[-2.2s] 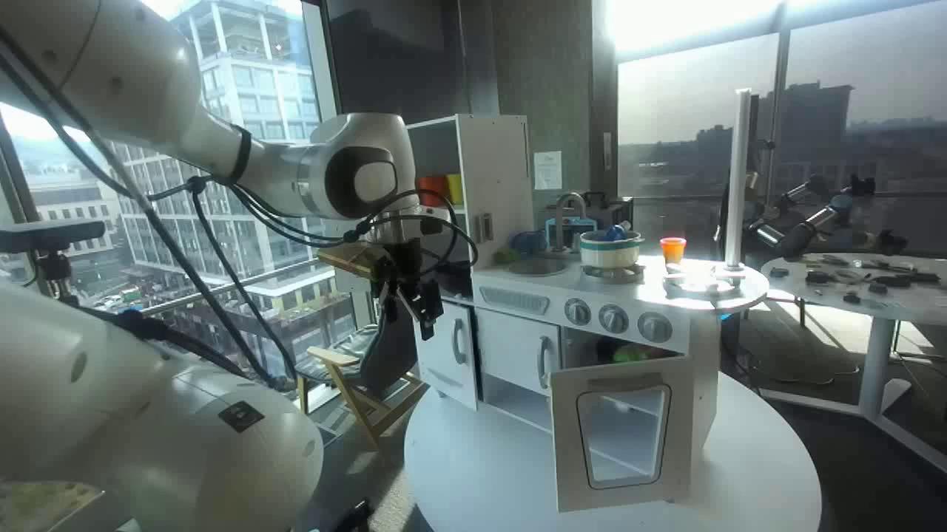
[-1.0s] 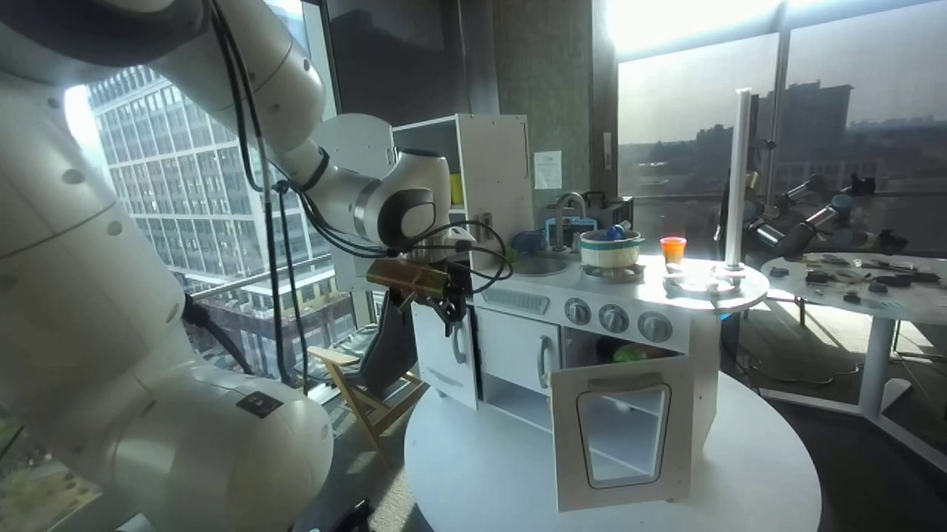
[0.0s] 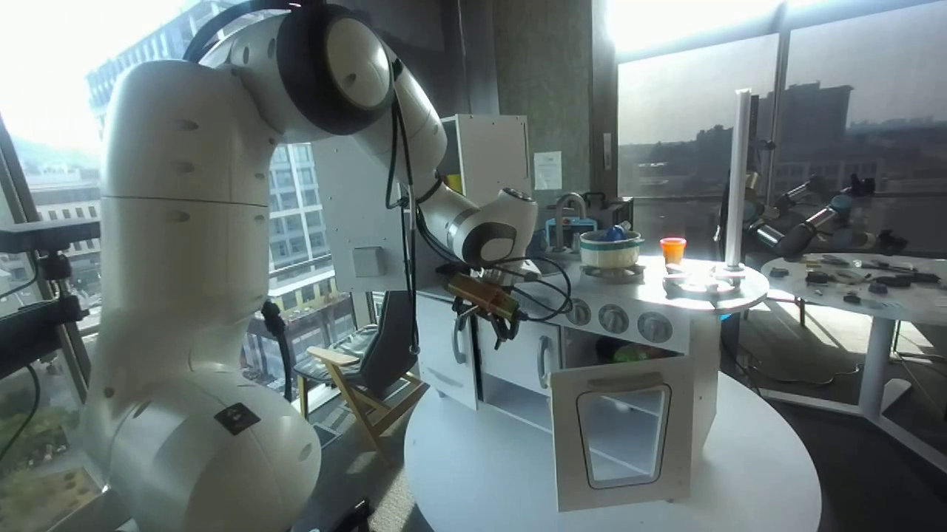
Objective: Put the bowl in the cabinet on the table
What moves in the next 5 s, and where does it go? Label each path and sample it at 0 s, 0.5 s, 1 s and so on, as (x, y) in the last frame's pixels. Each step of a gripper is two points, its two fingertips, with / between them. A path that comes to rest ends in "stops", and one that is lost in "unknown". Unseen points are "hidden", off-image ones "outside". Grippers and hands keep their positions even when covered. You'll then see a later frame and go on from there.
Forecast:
white toy oven door with window: (621, 433) (621, 433) (621, 433) (625, 438) (638, 447) (662, 453) (685, 458) (676, 460) (667, 461) (657, 461) (644, 455)
gripper: (496, 347)/(463, 331) (508, 361)/(477, 339) (546, 368)/(517, 344) (566, 388)/(539, 361) (581, 404)/(558, 376) (590, 406)/(569, 380) (553, 383)/(532, 360) (547, 384)/(526, 359) (547, 391)/(526, 365) (545, 427)/(533, 391) (525, 409)/(519, 370)

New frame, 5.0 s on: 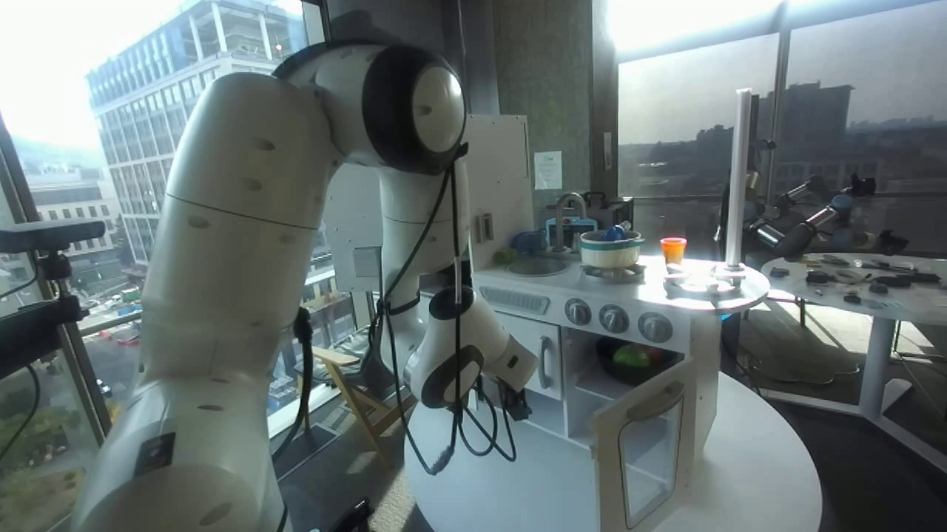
white toy oven door with window: (644, 455) (642, 453) (667, 463) (667, 463) (667, 463) (666, 462) (661, 461) stops
gripper: (525, 409)/(519, 370) (565, 455)/(563, 408) (592, 438)/(594, 391) (610, 410)/(613, 366) (612, 406)/(616, 363) (612, 413)/(615, 370) (605, 411)/(607, 368) (598, 407)/(599, 364) (596, 392)/(594, 350) (597, 391)/(597, 349) (603, 383)/(602, 350)

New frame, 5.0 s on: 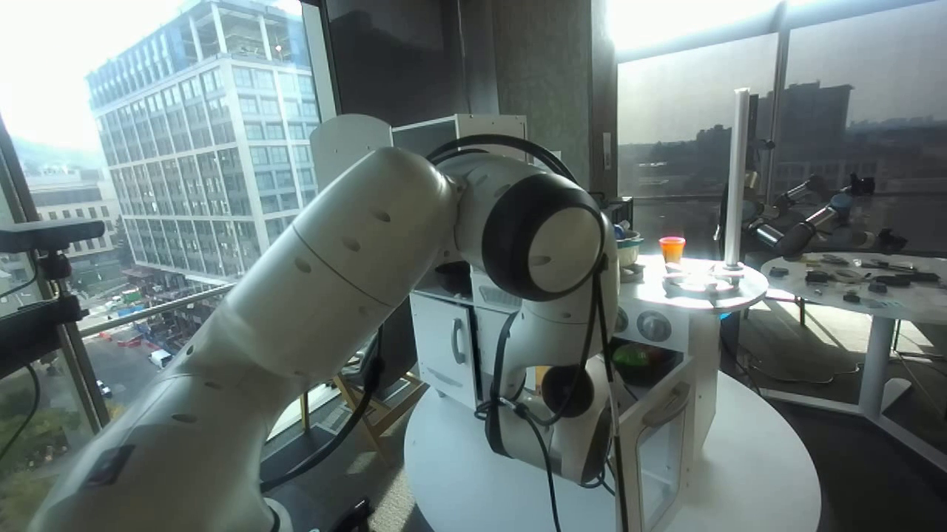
gripper: (603, 383)/(602, 350) (612, 370)/(612, 360) (620, 371)/(619, 364) (619, 375)/(619, 362) (613, 374)/(612, 354) (614, 367)/(613, 360) (621, 379)/(621, 372) (620, 393)/(620, 386) (612, 393)/(611, 375) (607, 391)/(605, 358) (603, 383)/(600, 348)

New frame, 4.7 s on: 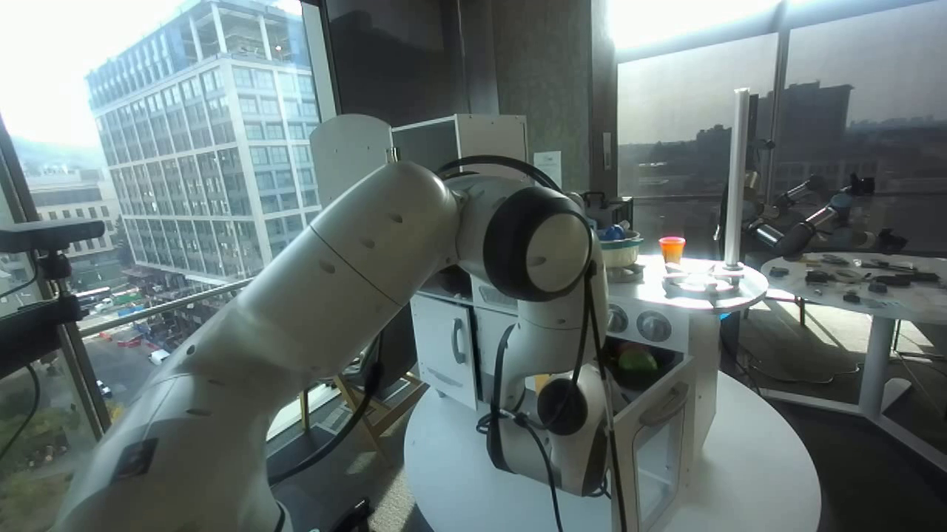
gripper: (605, 388)/(602, 354) (605, 378)/(602, 351) (609, 369)/(608, 364) (618, 379)/(618, 373) (620, 386)/(619, 379) (617, 381)/(615, 363) (611, 392)/(608, 351) (608, 392)/(605, 350) (610, 392)/(606, 351) (612, 392)/(608, 353) (616, 375)/(614, 358)

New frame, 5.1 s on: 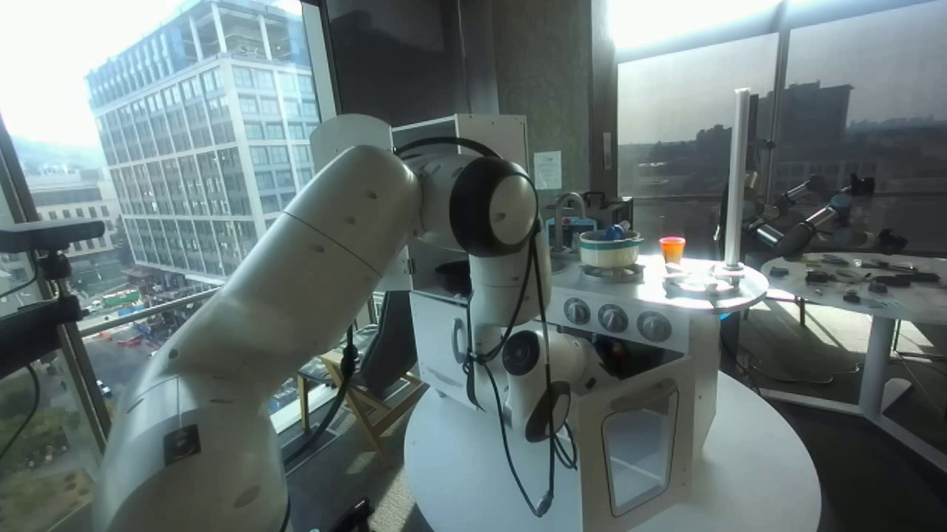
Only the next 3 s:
black bowl: (632, 359) (631, 360) (626, 361) (622, 367) (611, 396) (590, 443) (573, 483)
green toy fruit: (647, 353) (647, 355) (642, 357) (637, 363) (613, 403) (570, 468) (533, 525)
gripper: (616, 373)/(615, 359) (620, 377)/(619, 370) (625, 391)/(625, 384) (621, 396)/(621, 388) (625, 414)/(626, 407) (612, 411)/(612, 404) (608, 402)/(608, 395)

